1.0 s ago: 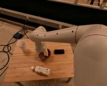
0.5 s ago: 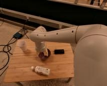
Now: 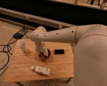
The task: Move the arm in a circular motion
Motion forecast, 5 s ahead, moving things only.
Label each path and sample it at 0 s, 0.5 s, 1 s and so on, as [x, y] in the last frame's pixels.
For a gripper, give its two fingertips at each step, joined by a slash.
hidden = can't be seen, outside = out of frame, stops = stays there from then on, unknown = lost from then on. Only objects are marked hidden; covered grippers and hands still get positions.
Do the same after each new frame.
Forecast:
robot's right gripper: [38, 57]/[48, 56] [38, 57]/[48, 56] [38, 57]/[48, 56] [40, 55]/[51, 55] [44, 52]/[54, 51] [44, 47]/[53, 46] [37, 46]/[46, 45] [31, 51]/[40, 49] [31, 56]/[41, 54] [39, 56]/[50, 56] [47, 52]/[57, 52]

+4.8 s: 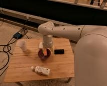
robot's right gripper: [45, 53]/[55, 54] [48, 49]/[58, 49] [45, 45]/[54, 45] [38, 45]/[47, 44] [29, 50]/[39, 50] [27, 56]/[38, 55] [34, 61]/[45, 60] [43, 57]/[54, 57] [47, 53]/[57, 53] [46, 49]/[55, 49] [46, 49]/[55, 49]

